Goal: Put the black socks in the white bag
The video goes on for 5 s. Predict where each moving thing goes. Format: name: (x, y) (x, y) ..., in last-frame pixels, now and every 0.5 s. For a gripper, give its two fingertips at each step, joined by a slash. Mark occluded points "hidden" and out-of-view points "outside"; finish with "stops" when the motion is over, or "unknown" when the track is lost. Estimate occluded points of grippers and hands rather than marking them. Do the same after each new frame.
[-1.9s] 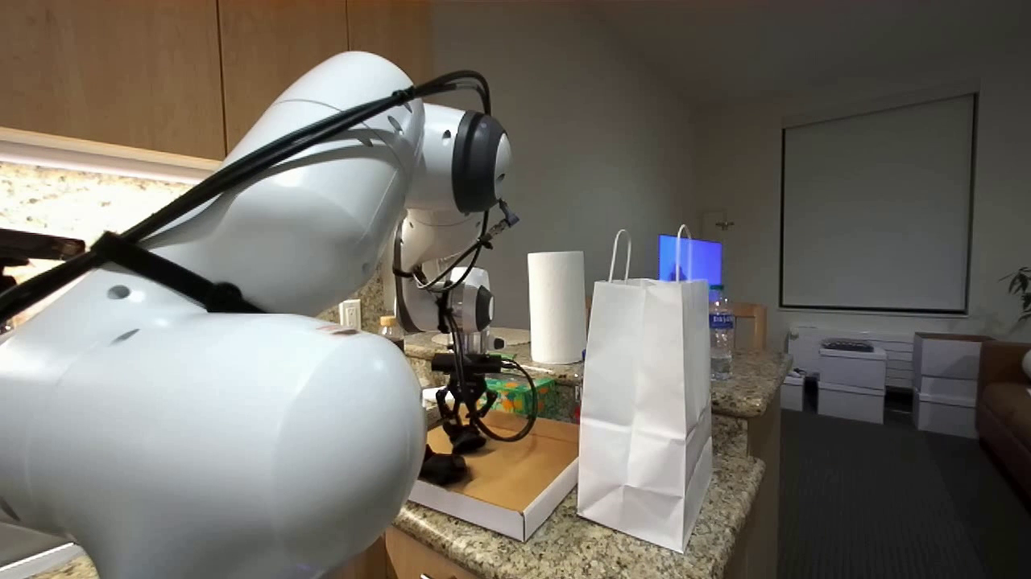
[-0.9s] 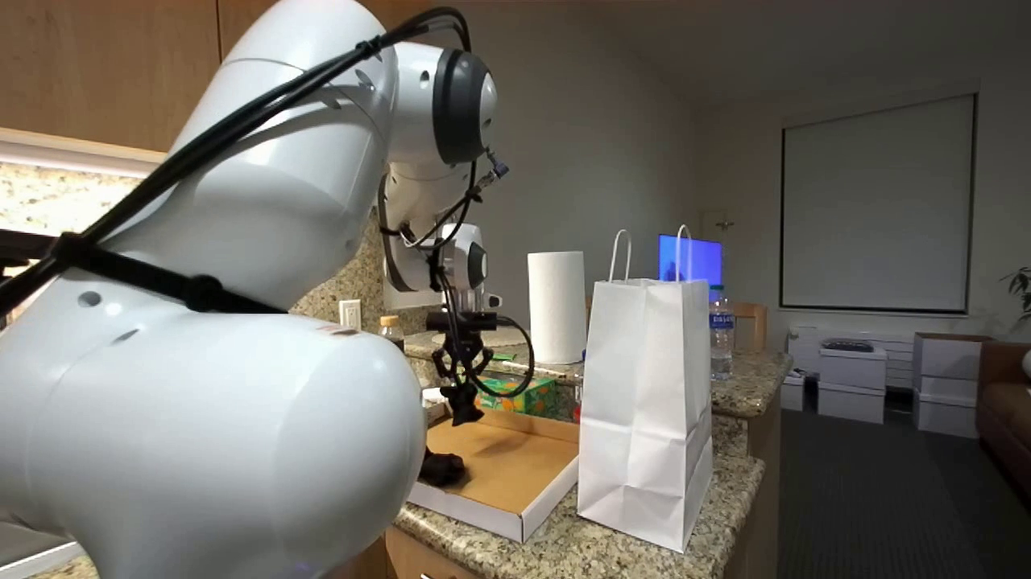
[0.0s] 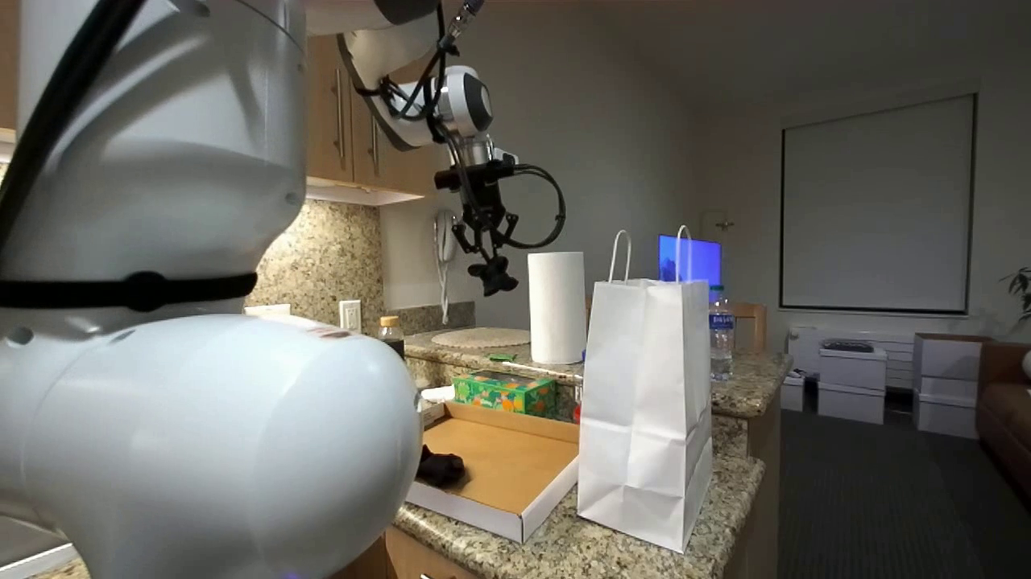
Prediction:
black sock: (493, 275) (530, 231) (585, 190) (631, 198) (656, 239) (669, 270) hidden hidden hidden hidden hidden
gripper: (497, 268)/(492, 269) (537, 221)/(531, 222) (597, 178)/(591, 179) (652, 180)/(646, 180) (676, 225)/(670, 225) (675, 230)/(657, 229) (662, 206)/(624, 207) (570, 205)/(528, 208) (510, 273)/(466, 275) (501, 370)/(458, 372) (474, 417)/(431, 415)

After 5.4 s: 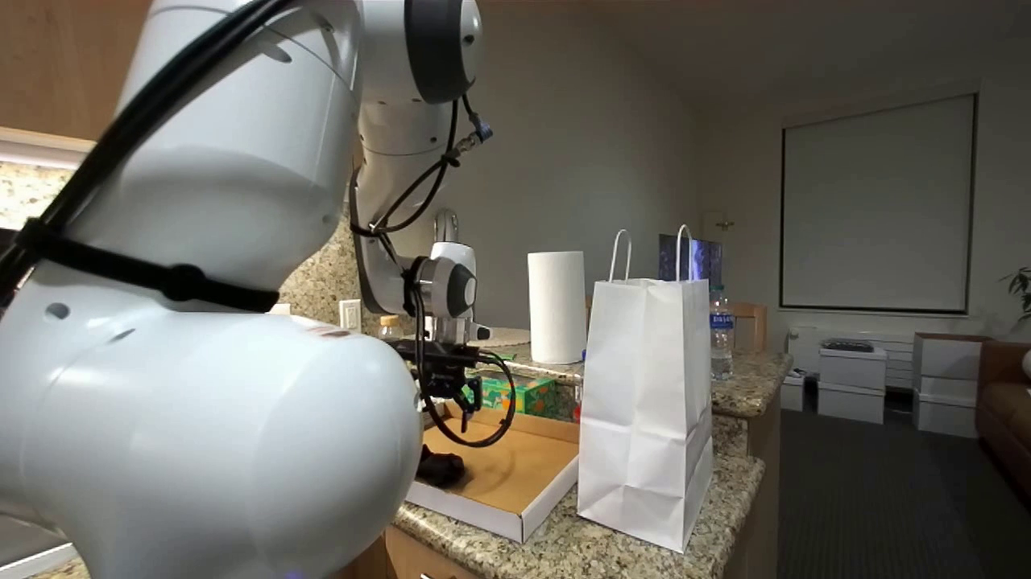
black sock: (432, 466) (432, 466) (430, 468) (428, 469) (430, 468) (442, 417) (467, 315) (523, 271) (583, 236) (640, 204) hidden
gripper: (463, 430)/(419, 425) (450, 458)/(404, 449) (446, 470)/(406, 461) (440, 474)/(423, 470) (439, 471)/(435, 470) (451, 417)/(447, 416) (474, 315)/(470, 315) (530, 226)/(526, 226) (604, 197)/(600, 197) (646, 208)/(642, 207) (652, 237)/(645, 235)

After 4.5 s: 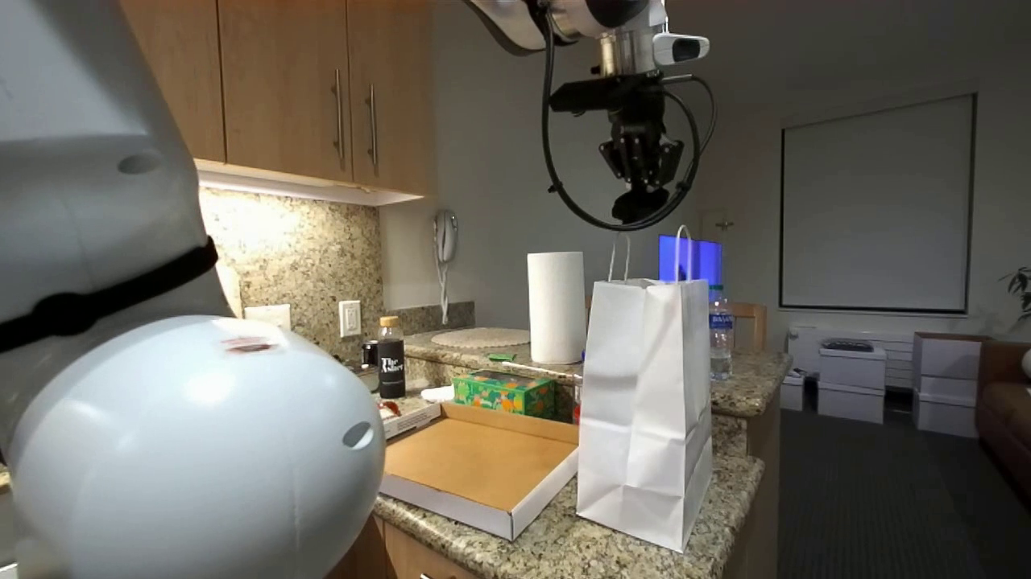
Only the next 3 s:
gripper: (645, 206)/(641, 205) (651, 236)/(646, 234) (661, 239)/(633, 232) (632, 204)/(586, 201) (538, 214)/(492, 216) (507, 277)/(458, 278) (500, 291)/(452, 292)

